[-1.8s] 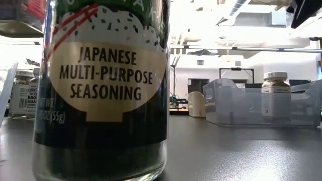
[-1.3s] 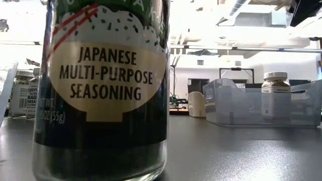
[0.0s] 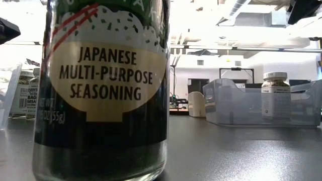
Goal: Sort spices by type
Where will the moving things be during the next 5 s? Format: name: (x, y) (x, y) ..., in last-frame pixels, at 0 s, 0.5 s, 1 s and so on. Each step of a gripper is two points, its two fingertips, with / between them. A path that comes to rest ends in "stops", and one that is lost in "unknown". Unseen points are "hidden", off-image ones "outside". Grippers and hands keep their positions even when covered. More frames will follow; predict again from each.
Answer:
robot's left gripper: outside outside outside outside outside outside outside outside (4, 21)/outside (75, 13)/(65, 5) (109, 12)/(112, 9)
robot's right gripper: (296, 11)/(291, 23) (296, 11)/(291, 23) (295, 11)/(291, 23) (295, 11)/(290, 23) (295, 11)/(290, 23) (295, 11)/(290, 23) (295, 11)/(290, 23) (295, 11)/(290, 23) (286, 9)/(282, 21) (273, 19)/(271, 29) (245, 19)/(245, 26)

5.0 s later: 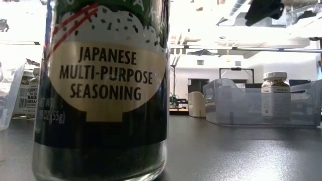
robot's left gripper: (109, 12)/(112, 9) (114, 22)/(119, 18) (118, 34)/(125, 32) (124, 33)/(132, 25) (124, 35)/(127, 22) (110, 46)/(111, 33) (101, 50)/(97, 34) (70, 63)/(52, 52) (59, 72)/(32, 64) (57, 83)/(22, 79) (55, 87)/(17, 84)
robot's right gripper: (245, 19)/(245, 26) (238, 22)/(238, 28) (235, 26)/(234, 30) (236, 25)/(235, 29) (236, 24)/(235, 29) (236, 24)/(235, 29) (224, 12)/(224, 18) (224, 12)/(224, 18) (221, 9)/(222, 15) stops

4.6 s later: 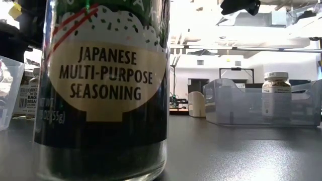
white-labelled bagel sesame seasoning jar: (37, 94) (37, 94) (37, 94) (37, 94) hidden hidden hidden (185, 33) (224, 42) (218, 45) (198, 38)
robot's left gripper: (56, 85)/(20, 82) (55, 87)/(17, 84) (61, 86)/(25, 85) (58, 86)/(36, 86) (54, 87)/(36, 86) (83, 62)/(74, 59) (128, 50)/(126, 46) (184, 30)/(189, 24) (219, 49)/(226, 42) (202, 51)/(208, 45) (183, 41)/(187, 32)
robot's right gripper: (220, 7)/(221, 14) (220, 7)/(221, 14) (220, 7)/(221, 15) (220, 7)/(221, 15) (220, 7)/(222, 15) (239, 9)/(239, 13) (262, 14)/(261, 17) (270, 23)/(268, 26) (273, 20)/(272, 23) (265, 15)/(263, 19) (228, 11)/(225, 23)

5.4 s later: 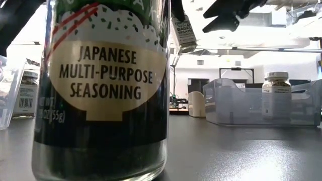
white-labelled bagel sesame seasoning jar: (183, 32) (185, 25) (194, 19) (193, 20) (194, 21) (204, 20) (226, 11) (240, 1) (229, 3) (219, 2) (216, 0)
robot's left gripper: (176, 33)/(180, 22) (178, 25)/(181, 14) (186, 19)/(190, 6) (186, 20)/(189, 8) (187, 21)/(191, 9) (188, 21)/(195, 6) (207, 3)/outside (216, 14)/outside (184, 10)/outside (184, 8)/outside (195, 4)/outside
robot's right gripper: (201, 17)/(202, 32) (193, 19)/(194, 33) (191, 17)/(190, 32) (191, 19)/(190, 30) (192, 21)/(191, 32) (203, 23)/(202, 33) (225, 12)/(223, 24) outside/(235, 11) outside/(224, 7) outside/(211, 13) outside/(205, 1)

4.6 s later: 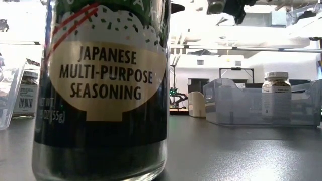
white-labelled bagel sesame seasoning jar: (217, 0) (216, 0) (215, 0) (216, 0) (216, 0) (216, 0) (215, 0) (211, 8) (210, 15) (211, 15) (210, 18)
robot's left gripper: (185, 6)/outside outside outside outside outside outside outside (211, 4)/outside (209, 19)/(214, 9) (210, 16)/(215, 6) (209, 22)/(214, 12)
robot's right gripper: outside/(209, 8) outside/(206, 2) outside outside outside/(209, 1) outside/(209, 2) outside/(208, 8) (217, 1)/(215, 19) outside/(227, 13) outside/(211, 4) outside/(205, 8)

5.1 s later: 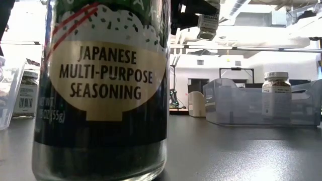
white-labelled bagel sesame seasoning jar: (209, 19) (209, 20) (209, 20) (209, 21) (208, 23) (208, 22) (208, 21) (209, 21) (209, 20) (213, 19) (222, 18)
robot's right gripper: outside/(204, 6) outside outside/(212, 4) outside/(209, 5) outside/(199, 16) outside/(202, 16) (210, 7)/(202, 23) (210, 8)/(203, 21) (209, 8)/(203, 20) (209, 9)/(204, 19) (216, 10)/(210, 21)

